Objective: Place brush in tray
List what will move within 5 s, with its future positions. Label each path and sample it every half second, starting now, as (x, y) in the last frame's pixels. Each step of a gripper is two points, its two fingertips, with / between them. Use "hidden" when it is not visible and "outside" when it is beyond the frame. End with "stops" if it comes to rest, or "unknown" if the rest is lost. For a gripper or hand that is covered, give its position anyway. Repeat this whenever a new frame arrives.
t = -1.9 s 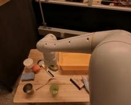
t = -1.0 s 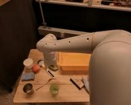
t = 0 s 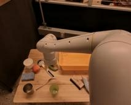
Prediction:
robot's right gripper: (45, 69)/(58, 67) (45, 69)/(58, 68) (44, 66)/(56, 62) (44, 65)/(54, 59) (42, 64)/(52, 58) (41, 63)/(50, 58) (37, 64)/(45, 58) (36, 66)/(44, 59) (38, 66)/(45, 61) (38, 68)/(45, 62) (39, 69)/(46, 64)

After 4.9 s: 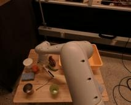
white dish brush: (46, 68) (46, 69) (46, 69) (46, 67) (46, 62) (53, 51) (67, 46) (71, 51) (72, 55) stops
robot's right gripper: (38, 69)/(45, 64) (39, 70)/(46, 64) (42, 69)/(45, 66) (43, 66)/(44, 66) (45, 60)/(45, 59) (50, 49)/(51, 49) (67, 42)/(68, 42) (72, 49)/(72, 48) (69, 54)/(74, 54) (67, 54)/(78, 54) (67, 54)/(77, 54)

